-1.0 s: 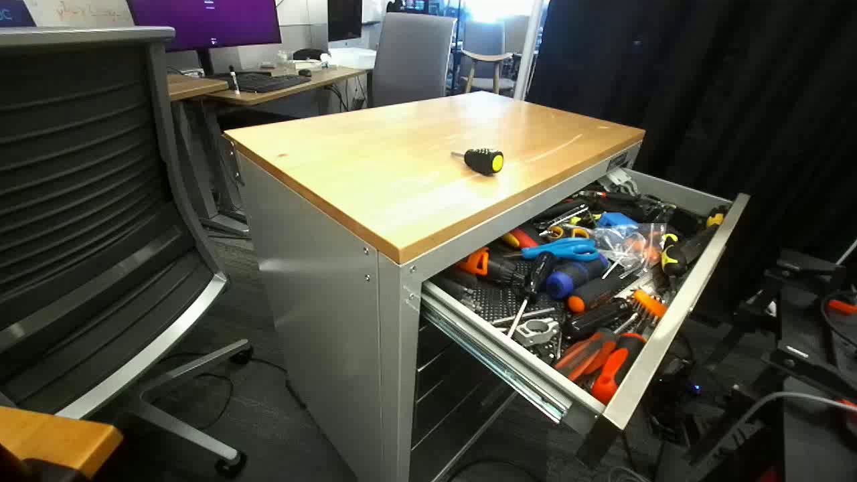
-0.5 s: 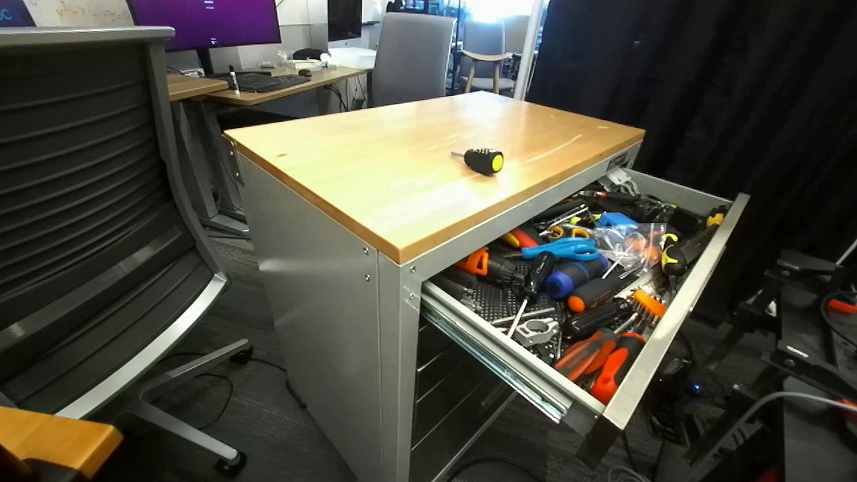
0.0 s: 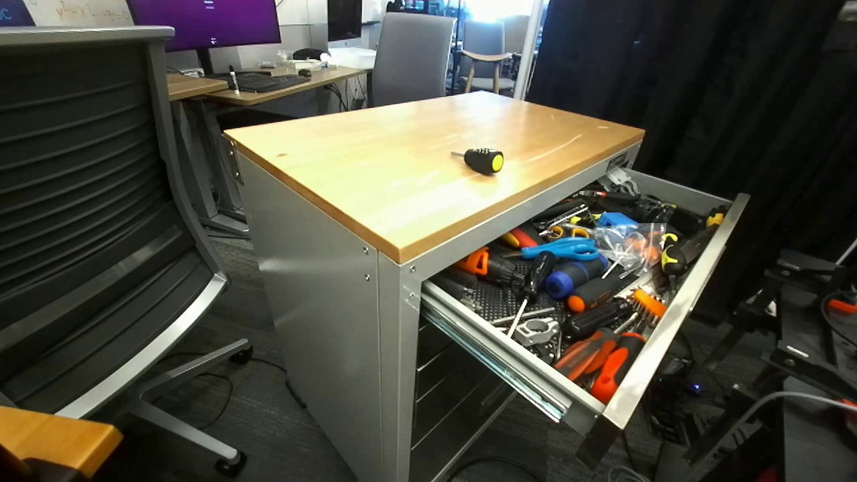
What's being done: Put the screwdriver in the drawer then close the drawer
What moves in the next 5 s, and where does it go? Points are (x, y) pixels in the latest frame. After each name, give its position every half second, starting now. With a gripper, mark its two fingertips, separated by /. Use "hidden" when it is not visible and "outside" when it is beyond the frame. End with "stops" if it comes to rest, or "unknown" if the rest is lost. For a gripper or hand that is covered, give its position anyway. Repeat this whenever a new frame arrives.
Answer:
black and yellow stubby screwdriver: (481, 161) (481, 161) (481, 161) (481, 161) (481, 161) (487, 161) (528, 188) (600, 239) (634, 265) stops
gripper: (845, 68)/(837, 55) (721, 68)/(687, 78) (607, 98)/(568, 118) (541, 135)/(500, 150) (501, 143)/(459, 152) (493, 161)/(472, 167) (528, 172)/(513, 177) (642, 199)/(624, 207) (720, 227)/(672, 248) (772, 274)/(727, 295) (760, 297)/(751, 302)

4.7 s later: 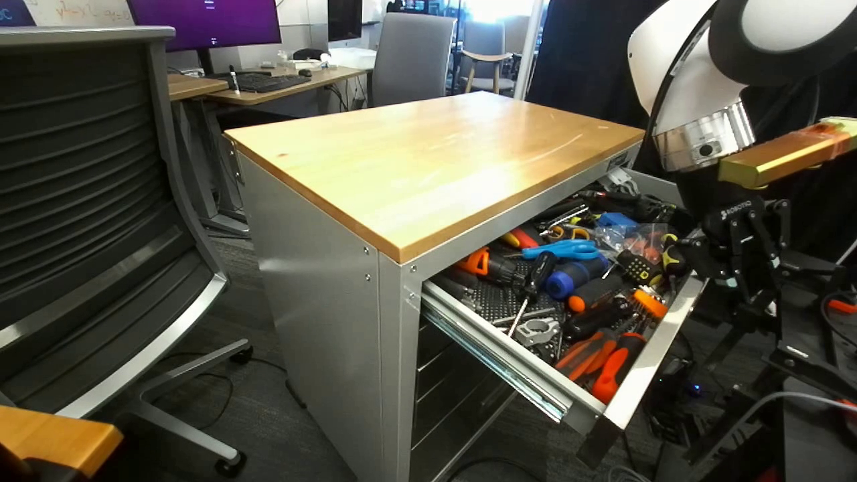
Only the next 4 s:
black and yellow stubby screwdriver: (635, 265) (632, 264) (602, 250) (572, 237) hidden hidden hidden hidden hidden
metal tool drawer with black front: (597, 281) (594, 280) (563, 268) (525, 253) (487, 237) (470, 229) stops
gripper: (769, 288)/(742, 302) (738, 303)/(737, 304) (683, 293)/(682, 293) (621, 270)/(621, 270) (570, 251)/(570, 252) (541, 237)/(540, 238) (558, 246)/(552, 251) (672, 239)/(649, 269) (714, 115)/(687, 150)

